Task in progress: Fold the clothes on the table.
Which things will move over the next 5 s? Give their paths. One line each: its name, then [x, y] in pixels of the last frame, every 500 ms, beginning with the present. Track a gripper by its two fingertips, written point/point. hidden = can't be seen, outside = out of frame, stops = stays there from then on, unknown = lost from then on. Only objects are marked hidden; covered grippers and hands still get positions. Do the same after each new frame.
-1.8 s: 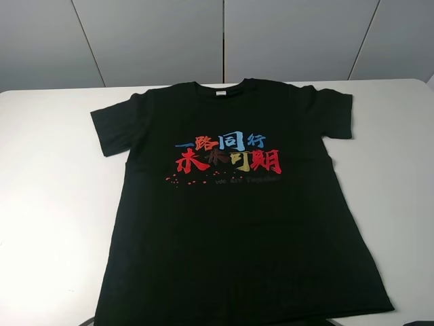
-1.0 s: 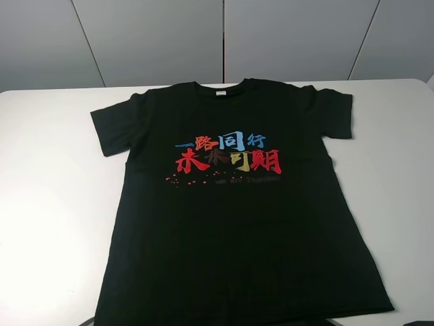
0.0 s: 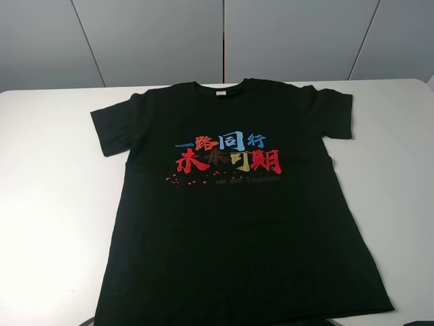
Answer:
left gripper: outside outside [106, 162]/[110, 157] [122, 183]/[128, 173] [136, 182]/[140, 168] [137, 183]/[143, 163] [138, 178]/[141, 167] [138, 174]/[140, 170] stops
right gripper: outside [423, 68]/[420, 57] [372, 106]/[368, 99] [345, 126]/[341, 121] [344, 124]/[340, 118] [338, 120]/[334, 113] [338, 120]/[334, 114] [335, 129]/[331, 123] [323, 150]/[319, 145] [312, 163]/[308, 156] [309, 176]/[305, 161]

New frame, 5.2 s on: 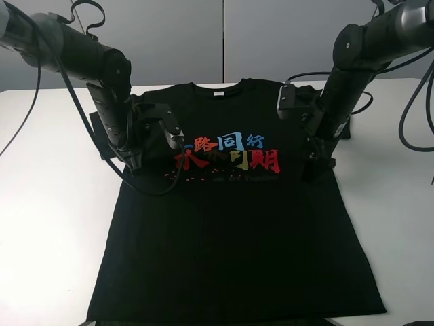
black printed t-shirt: [230, 202] [231, 201] [232, 200] [238, 167] [247, 113] [263, 76] [268, 84] [264, 109] [254, 141] [249, 168] [242, 181]
left gripper: [138, 174]/[140, 170] [138, 174]/[140, 170] [138, 174]/[140, 170] [145, 139]/[147, 135] [157, 80]/[160, 77] [160, 38]/[164, 35] [166, 49]/[169, 46] [152, 66]/[156, 62] [133, 113]/[137, 109] [115, 180]/[119, 174] [124, 199]/[127, 193]
right gripper: [309, 181]/[307, 161] [313, 173]/[311, 159] [318, 165]/[316, 158] [329, 135]/[326, 130] [344, 89]/[341, 85] [363, 47]/[360, 43] [375, 50]/[371, 45] [369, 85]/[365, 80] [361, 140]/[357, 134] [359, 189]/[355, 183] [354, 199]/[349, 192]

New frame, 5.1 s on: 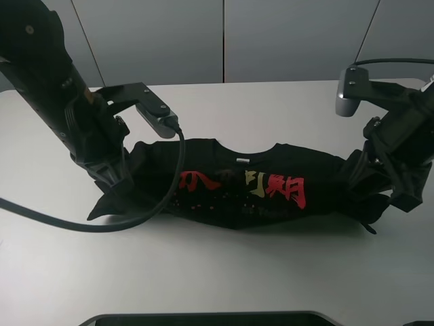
black printed t-shirt: [241, 183] [241, 168] [235, 166] [232, 167] stops
left gripper: [128, 200]/[131, 195] [143, 158]/[147, 154] [152, 151]/[155, 147] [156, 148]/[161, 142] [155, 151]/[163, 139] [116, 147]/[144, 144] [94, 146]/[133, 149] [98, 152]/[135, 152] [102, 157]/[138, 156] stops
right gripper: [352, 199]/[348, 192] [362, 168]/[358, 163] [338, 165]/[334, 160] [320, 158]/[315, 153] [308, 147]/[302, 142] [338, 147]/[303, 144] [355, 151]/[305, 148] [355, 162]/[307, 157] [355, 172]/[308, 166] [345, 177]/[313, 170] [331, 172]/[320, 169]

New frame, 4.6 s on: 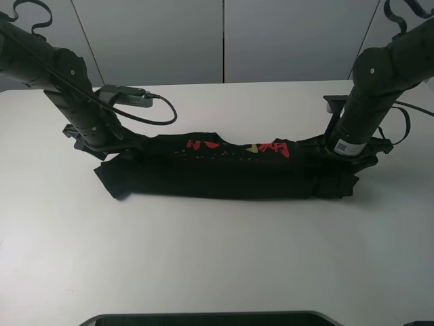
black printed t-shirt: [228, 168] [231, 166] [237, 166] [225, 155] [201, 152] [186, 162] [178, 172] [178, 172] [176, 168] stops
left gripper: [104, 160]/[139, 158] [104, 160]/[138, 158] [103, 161]/[138, 159] [103, 161]/[138, 159] [103, 161]/[138, 159] [103, 161]/[138, 159] [104, 162]/[138, 159] [107, 121]/[142, 126] [106, 97]/[142, 104] [119, 103]/[154, 110] [137, 114]/[172, 121]
right gripper: [341, 177]/[314, 170] [328, 171]/[322, 169] [330, 159]/[325, 156] [292, 128]/[287, 124] [237, 116]/[233, 112] [203, 139]/[199, 135] [185, 163]/[181, 159] [185, 164]/[181, 160] [173, 143]/[141, 136] [211, 139]/[192, 134] [255, 143]/[249, 141]

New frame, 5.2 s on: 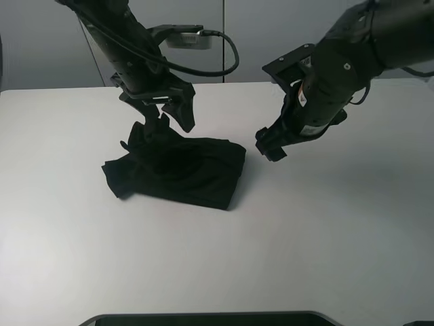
left gripper: [155, 124]/[189, 131] [151, 140]/[178, 149] [138, 146]/[163, 156] [117, 155]/[147, 163] [99, 132]/[134, 142] [82, 85]/[125, 100] [31, 135]/[70, 142] [0, 182]/[35, 179] outside outside outside
right gripper: [274, 160]/[269, 158] [286, 169]/[280, 166] [286, 169]/[281, 166] [284, 168]/[279, 165] [304, 152]/[295, 150] [342, 125]/[324, 122] [392, 184]/[385, 171] [416, 212]/[410, 196] outside outside outside

